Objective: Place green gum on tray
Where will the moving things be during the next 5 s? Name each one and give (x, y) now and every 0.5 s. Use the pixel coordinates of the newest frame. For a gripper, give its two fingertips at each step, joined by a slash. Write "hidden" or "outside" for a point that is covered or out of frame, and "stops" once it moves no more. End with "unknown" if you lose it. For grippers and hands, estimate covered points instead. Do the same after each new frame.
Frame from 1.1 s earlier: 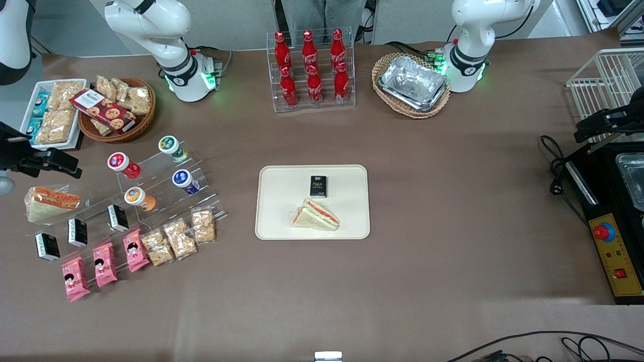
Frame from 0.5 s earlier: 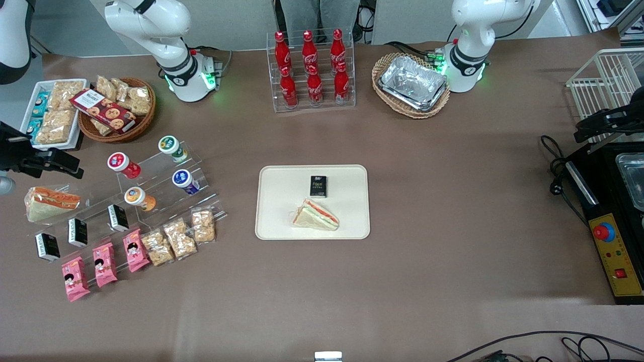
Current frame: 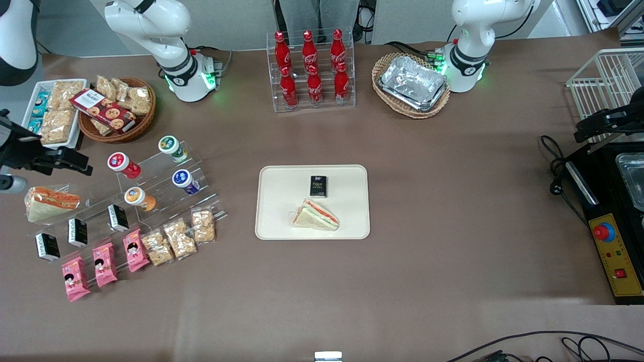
gripper: (54, 172)/(90, 172) (89, 150)/(123, 152) (113, 132)/(144, 134) (118, 134)/(148, 137) (134, 145)/(164, 147) (147, 146)/(174, 149) (153, 145)/(179, 149) (158, 146)/(180, 149) (162, 147)/(179, 149) (157, 149)/(174, 149) (128, 141)/(148, 139)

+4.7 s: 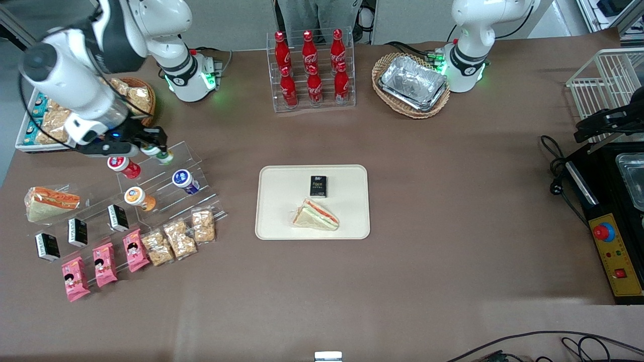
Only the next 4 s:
green gum bottle: (158, 152) (176, 138) (197, 125) hidden hidden hidden hidden (273, 184) (273, 184)
gripper: (147, 150)/(165, 149) (123, 134)/(144, 131) (181, 117)/(204, 117) (251, 160)/(270, 162) (260, 181)/(277, 184) (266, 184)/(282, 186) (261, 185)/(286, 188) (210, 179)/(240, 183) (114, 156)/(147, 158)

